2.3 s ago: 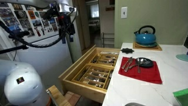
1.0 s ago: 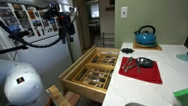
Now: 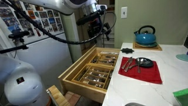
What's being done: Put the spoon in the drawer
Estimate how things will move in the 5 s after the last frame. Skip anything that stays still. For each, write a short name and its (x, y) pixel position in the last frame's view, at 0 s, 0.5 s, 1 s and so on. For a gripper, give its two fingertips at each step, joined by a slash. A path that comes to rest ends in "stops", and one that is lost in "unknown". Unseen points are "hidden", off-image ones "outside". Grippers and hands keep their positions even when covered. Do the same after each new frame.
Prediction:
gripper: (109, 40)/(98, 43) (124, 48)/(111, 51) (127, 52)/(113, 55) (128, 54)/(114, 57) (133, 60)/(119, 62) (140, 66)/(126, 66) (145, 69)/(131, 68) (144, 68)/(134, 66) (143, 68)/(136, 67) (141, 69)/(137, 68) (140, 69)/(136, 68)

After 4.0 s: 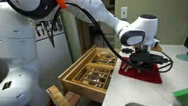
metal spoon: (138, 65) (138, 65) (138, 65) (138, 65) (140, 63) hidden hidden hidden (102, 42) (102, 43) (101, 44)
gripper: (143, 68)/(136, 67) (141, 69)/(137, 68) (140, 69)/(136, 68) (141, 69)/(137, 68) (140, 67)/(140, 67) (141, 64)/(141, 64) (140, 58)/(139, 58) (123, 52)/(122, 52) (102, 44)/(102, 44) (99, 44)/(99, 44) (99, 45)/(99, 45)

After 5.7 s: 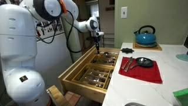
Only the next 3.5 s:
metal spoon: (101, 54) (102, 56) (103, 58) (104, 60) (105, 61) stops
gripper: (99, 54)/(99, 54) (100, 58)/(100, 58) (101, 58)/(101, 58) (102, 61)/(102, 61) (103, 62)/(103, 62) (105, 63)/(105, 63) (105, 64)/(105, 64) (104, 61)/(105, 60)

